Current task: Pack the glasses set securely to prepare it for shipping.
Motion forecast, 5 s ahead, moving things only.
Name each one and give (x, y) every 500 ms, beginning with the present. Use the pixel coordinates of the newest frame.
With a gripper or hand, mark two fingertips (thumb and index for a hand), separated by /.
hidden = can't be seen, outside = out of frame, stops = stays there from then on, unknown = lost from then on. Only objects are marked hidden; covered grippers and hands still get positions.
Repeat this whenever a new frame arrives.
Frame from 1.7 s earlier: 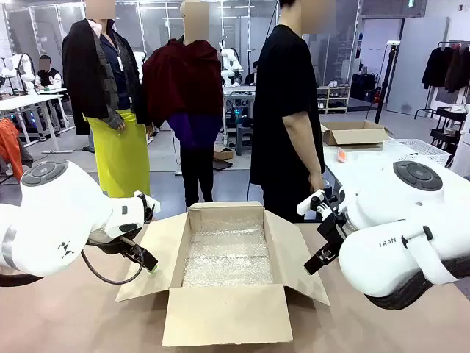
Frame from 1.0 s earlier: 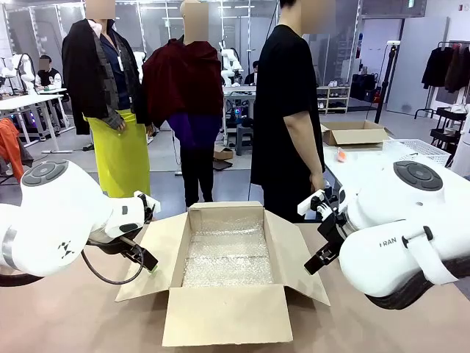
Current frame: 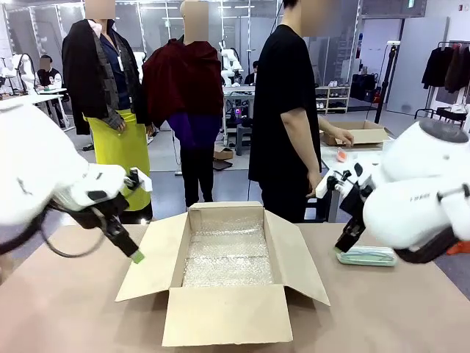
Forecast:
green glasses case: (366, 256) (366, 256) (366, 256) (366, 256) (366, 256) (366, 256) (366, 255) (366, 254) (367, 243) (365, 220) (327, 204)
pink glasses case: (342, 154) hidden hidden hidden (341, 132) (333, 131) (326, 131) (323, 132) hidden hidden hidden
hand on the left: (319, 190)/(308, 197) (356, 170)/(352, 176) (392, 150)/(395, 155) (400, 144)/(404, 150) (359, 129)/(363, 132) (345, 127)/(351, 129) (339, 131)/(344, 134) (334, 135)/(336, 141) (334, 136)/(335, 143) (335, 138)/(333, 144) (341, 143)/(342, 150)
hand on the right: (345, 142)/(352, 144) outside outside outside (337, 132)/(341, 136) (328, 131)/(332, 136) (321, 130)/(325, 136) (319, 131)/(323, 138) (316, 134)/(319, 140) (317, 137)/(319, 143) outside
robot's left gripper: (138, 260)/(124, 241) (79, 237)/(84, 215) (66, 231)/(73, 208) stops
robot's right gripper: (353, 225)/(339, 248) (379, 209)/(386, 234) (383, 208)/(391, 232) (376, 217)/(385, 239) (363, 239)/(373, 259) (362, 246)/(372, 265) (357, 250)/(365, 268) (359, 255)/(363, 264) (360, 245)/(365, 258) (363, 224)/(369, 235) (322, 202)/(327, 212)

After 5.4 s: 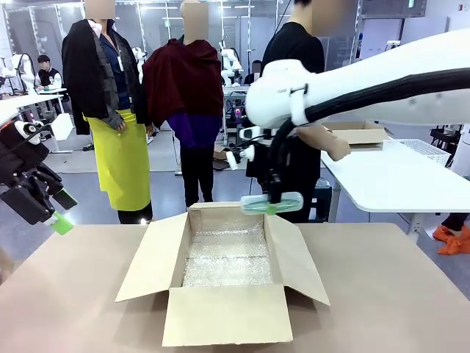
green glasses case: (272, 204) (236, 221) (229, 238) (229, 242) stops
hand on the left: (348, 149)/(346, 155) outside outside outside outside (356, 236)/(360, 245) (345, 214)/(344, 222) (334, 192)/(328, 198) (321, 182)/(314, 187) (321, 179)/(314, 184) (348, 168)/(344, 177)
hand on the right: outside outside (330, 133)/(336, 138) outside outside outside outside outside (326, 141)/(328, 150) (317, 139)/(320, 147) (325, 139)/(328, 146)
robot's right gripper: (268, 205)/(271, 215) (229, 220)/(231, 229) (226, 243)/(227, 252) (225, 236)/(227, 248) (225, 234)/(227, 247) (226, 234)/(227, 247) (226, 233)/(227, 246) (234, 199)/(230, 212) (302, 194)/(291, 207) (388, 196)/(366, 206) (402, 212)/(369, 214)

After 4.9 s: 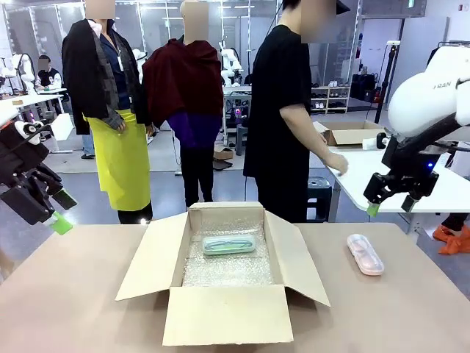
pink glasses case: (366, 254) (366, 254) (366, 254) (366, 254) (366, 254) (366, 254) (366, 254) (366, 253) (369, 236) (367, 202) (331, 200)
clear bubble wrap sheet: (367, 160) (367, 160) (342, 163) (334, 166) (345, 168) (348, 168) (352, 168) (353, 168) (356, 167) (361, 166) (364, 165)
hand on the left: (346, 166)/(341, 175) (355, 176)/(355, 185) (344, 162)/(341, 169) (342, 168)/(339, 178) (363, 163)/(365, 171) (368, 164)/(370, 172) (372, 165)/(375, 173) (375, 165)/(377, 173) (375, 165)/(377, 174) (370, 170)/(371, 178) (365, 177)/(363, 185)
hand on the right: (322, 137)/(325, 143) (336, 150)/(339, 158) (330, 148)/(331, 155) (338, 138)/(336, 147) (358, 143)/(363, 149) (362, 146)/(366, 152) (366, 149)/(370, 155) (367, 150)/(372, 156) outside outside outside
robot's right gripper: (405, 211)/(373, 214) (401, 212)/(368, 214) (401, 212)/(369, 214) (391, 230)/(360, 230) (378, 243)/(348, 241) (377, 252)/(347, 251) (374, 260)/(350, 259) (374, 260)/(353, 259) (376, 238)/(355, 237) (376, 204)/(355, 205) (338, 199)/(330, 210)

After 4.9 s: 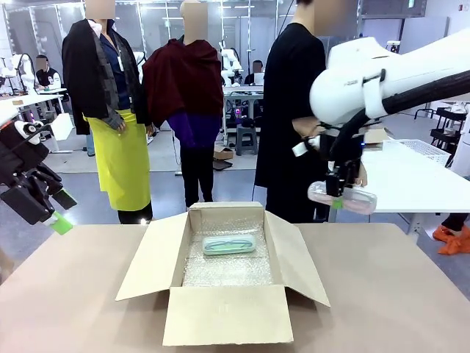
pink glasses case: (342, 198) (285, 210) (242, 227) (236, 230) (236, 235) (235, 257) (234, 272) stops
open cardboard box: (354, 135) (354, 135) hidden hidden hidden hidden (364, 158) stops
clear bubble wrap sheet: (363, 165) (365, 165) (366, 165) (369, 165) (373, 159) (381, 113) (375, 85) (357, 90) hidden hidden hidden
hand on the left: (366, 178)/(363, 186) (362, 174)/(362, 180) (361, 170)/(363, 176) (378, 159)/(376, 164) outside outside (379, 70)/(382, 66) (377, 69)/(381, 65) outside outside outside
robot's right gripper: (349, 199)/(338, 208) (289, 204)/(292, 219) (239, 224)/(243, 239) (236, 227)/(240, 242) (237, 230)/(240, 245) (236, 254)/(238, 268) (232, 262)/(236, 282) (231, 253)/(234, 273) stops

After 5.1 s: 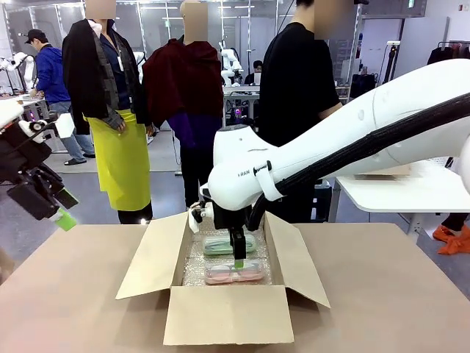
hand on the left: outside (363, 148)/(368, 154) (359, 151)/(365, 157) (363, 152)/(370, 159) (373, 155)/(377, 163) (371, 156)/(374, 163) (312, 180)/(309, 188) (283, 186)/(280, 195) (306, 180)/(301, 185) (309, 189)/(302, 195) (314, 192)/(306, 198)
robot's left gripper: (74, 227)/(77, 206) (113, 192)/(105, 197) (113, 187)/(108, 208) (116, 201)/(109, 225) (125, 208)/(117, 231) (124, 208)/(117, 231) (129, 220)/(122, 242) (136, 227)/(132, 252) (147, 232)/(145, 259) (149, 232)/(149, 253) (148, 238)/(149, 244)
robot's right gripper: (234, 245)/(237, 266) (251, 207)/(249, 229) (296, 187)/(286, 208) (358, 181)/(340, 201) (393, 208)/(373, 225) (389, 203)/(370, 221) stops

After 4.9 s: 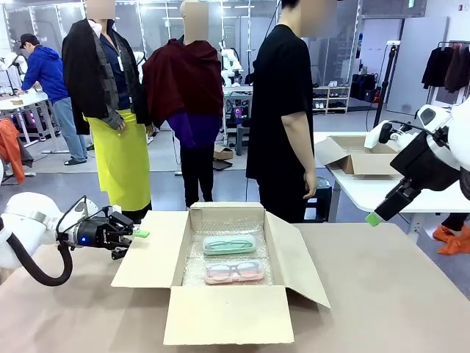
green glasses case: (229, 245) (225, 243) (178, 240) (159, 239) (140, 239) (125, 238) stops
pink glasses case: (234, 272) (230, 271) (180, 265) (160, 264) (140, 263) (123, 263) stops
open cardboard box lined with bubble wrap: (226, 266) (221, 264) (167, 259) (147, 259) (126, 259) (110, 260) stops
open cardboard box: (366, 156) (366, 156) (366, 156) (366, 156) (366, 156) (365, 156) (358, 155) (355, 151) (342, 159) (279, 192) (237, 241)
hand on the left: (314, 191)/(305, 198) (318, 193)/(310, 200) (321, 193)/(313, 200) (330, 181)/(324, 189) (338, 168)/(335, 178) (344, 157)/(343, 168) (338, 153)/(336, 164) (336, 143)/(334, 155) (295, 165)/(293, 185) (224, 165)/(214, 171) (187, 171)/(178, 173)
hand on the right: outside outside outside outside outside (362, 138)/(368, 136) (358, 143)/(363, 140) (356, 137)/(363, 135) (347, 143)/(353, 138) (314, 176)/(322, 174) (269, 201)/(278, 196)
robot's left gripper: (149, 239)/(149, 243) (143, 240)/(143, 241) (94, 233)/(93, 234) (51, 232)/(51, 233) (30, 225)/(29, 232) (26, 210)/(21, 233) (2, 174)/outside (17, 170)/(5, 196) (9, 169)/outside (16, 141)/(5, 162) (74, 165)/(66, 154)

